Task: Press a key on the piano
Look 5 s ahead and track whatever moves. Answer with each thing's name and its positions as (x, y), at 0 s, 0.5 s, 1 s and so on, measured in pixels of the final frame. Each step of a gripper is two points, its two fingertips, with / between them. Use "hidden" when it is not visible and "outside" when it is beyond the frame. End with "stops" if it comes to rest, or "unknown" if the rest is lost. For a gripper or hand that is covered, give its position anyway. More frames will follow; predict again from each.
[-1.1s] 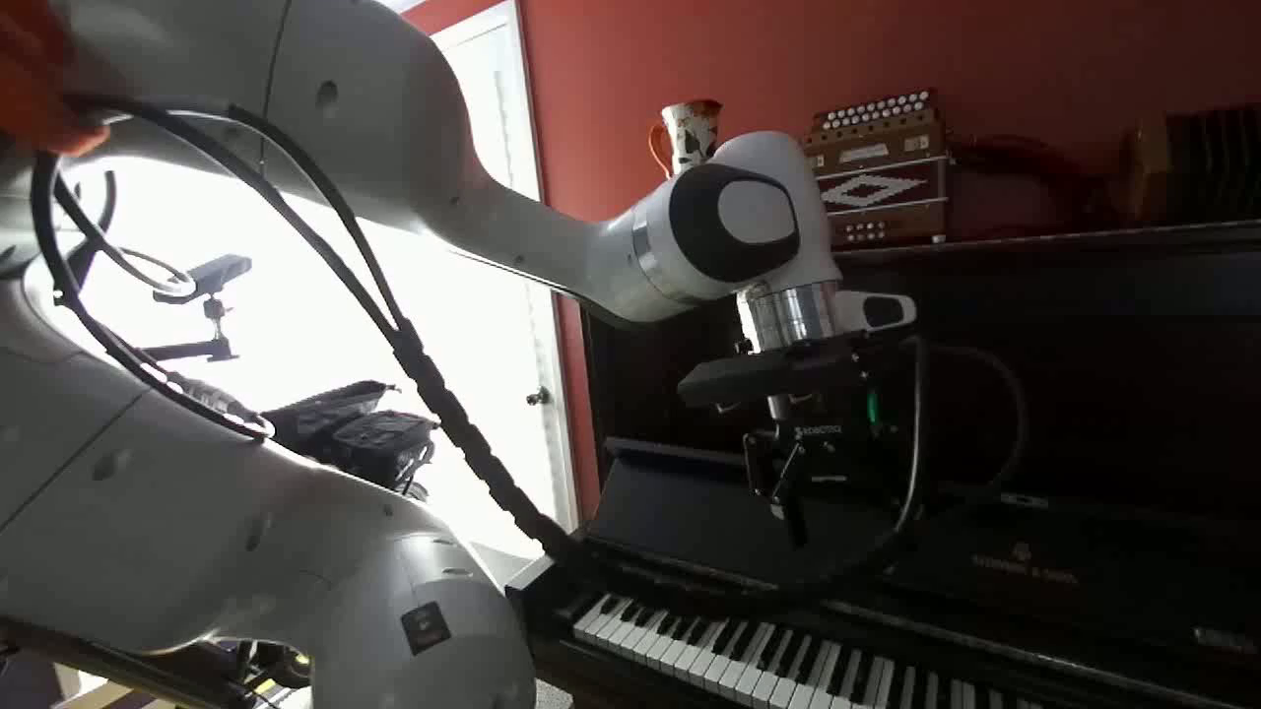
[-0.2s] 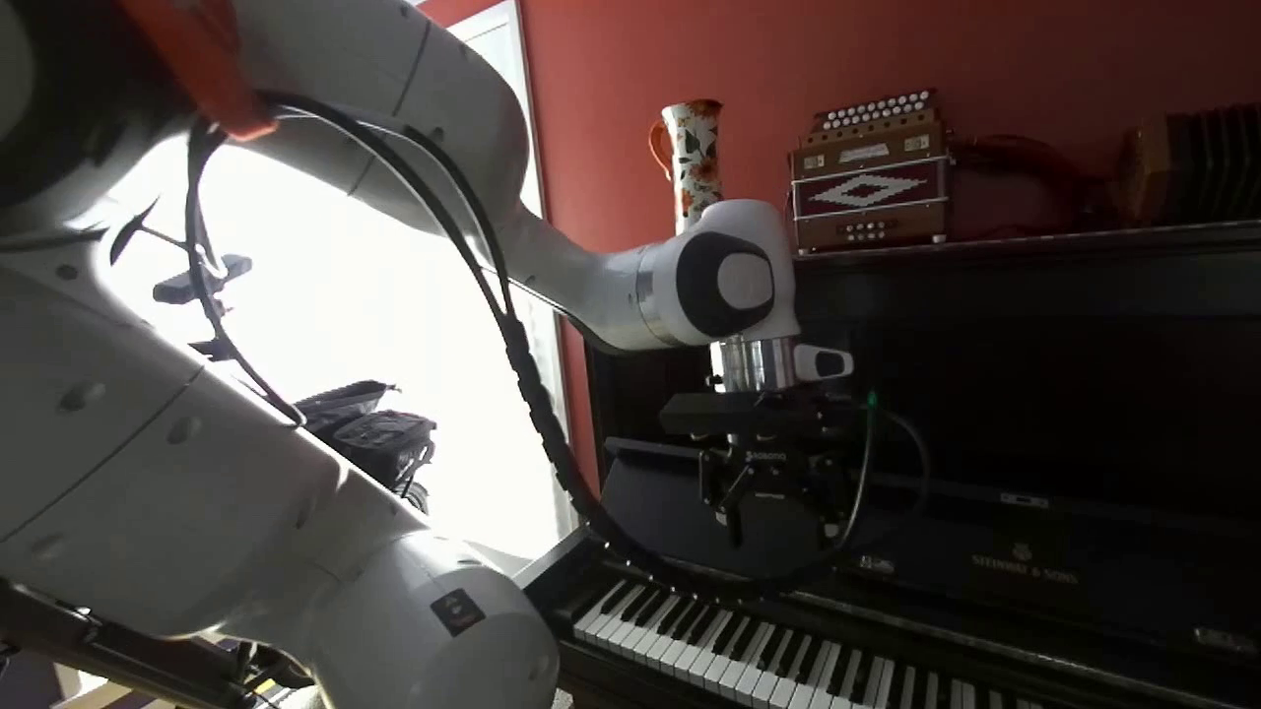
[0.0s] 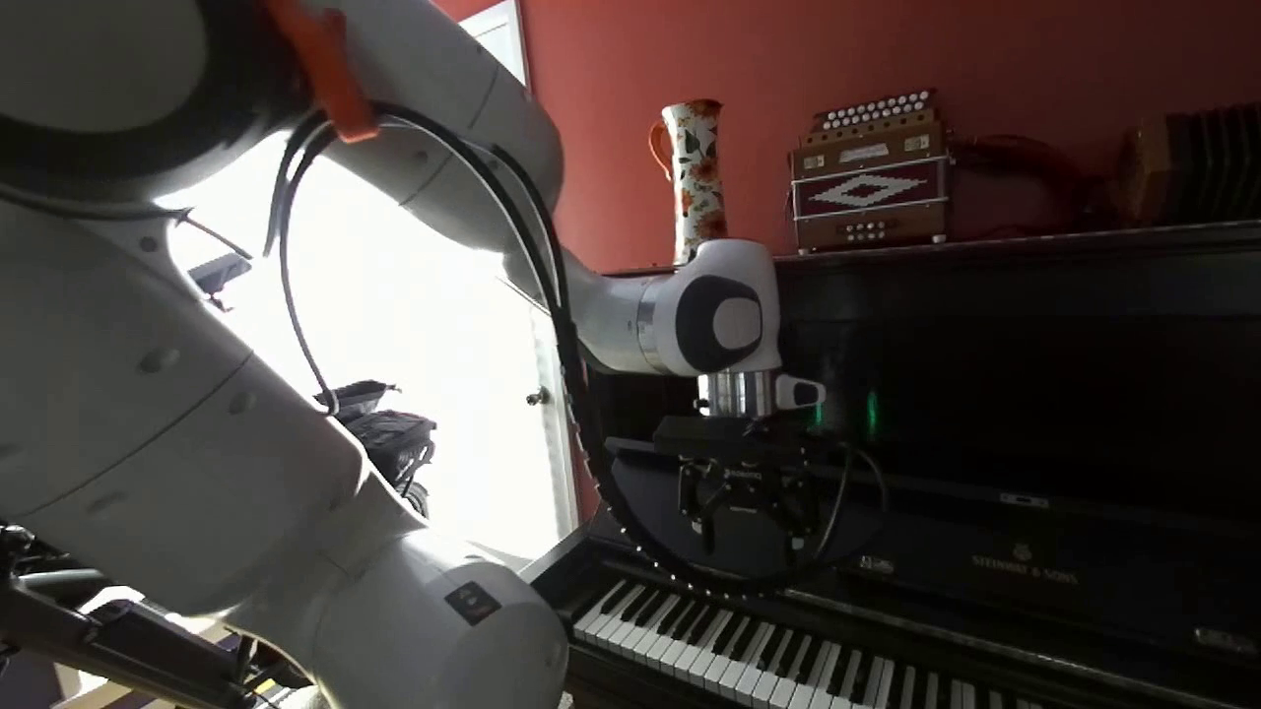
gripper: (793, 568)/(717, 556) (765, 589)/(692, 576) (774, 593)/(702, 580) (805, 644)/(740, 631) (804, 675)/(781, 668) (799, 677)/(798, 676) (799, 674)/(798, 674) (806, 681)/(805, 681) (810, 695)/(810, 695) (811, 698)/(811, 698) (821, 704)/(820, 704)

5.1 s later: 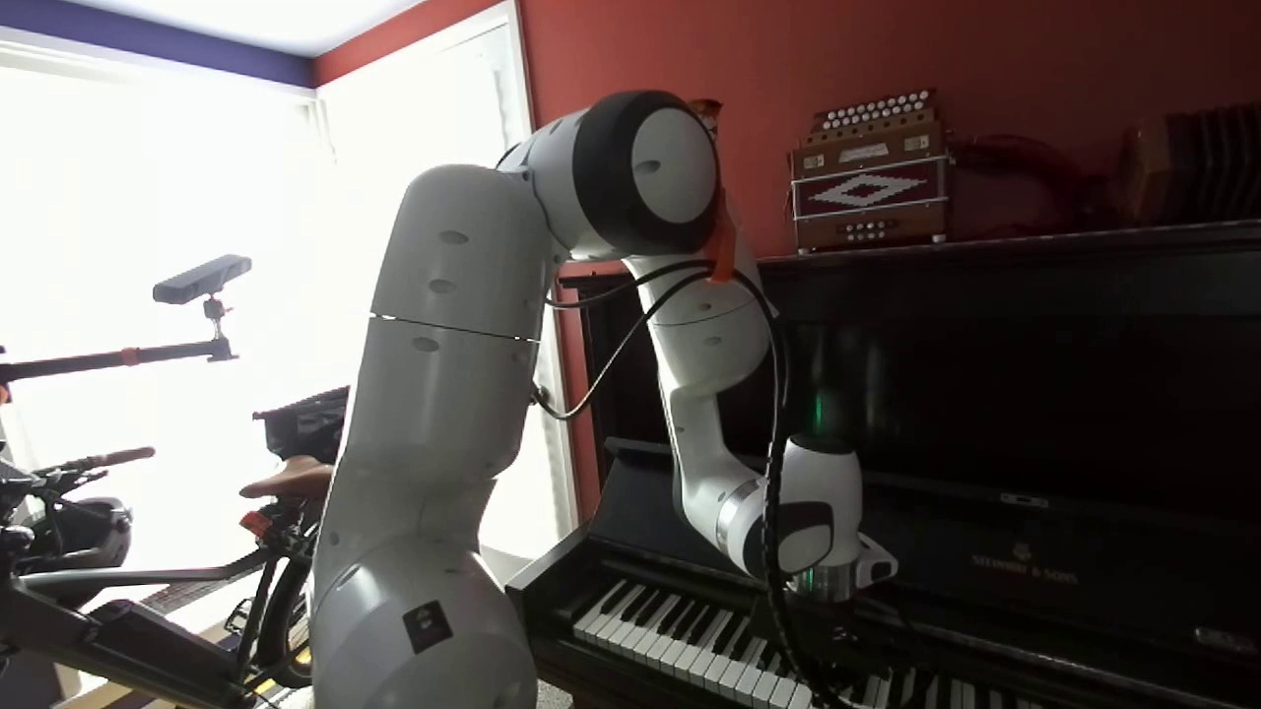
gripper: (821, 705)/(821, 705) (820, 707)/(819, 707) outside/(820, 707) outside outside outside (826, 706)/(825, 705) (835, 690)/(828, 688) (860, 668)/(811, 654) (872, 633)/(800, 616) (860, 605)/(786, 589)

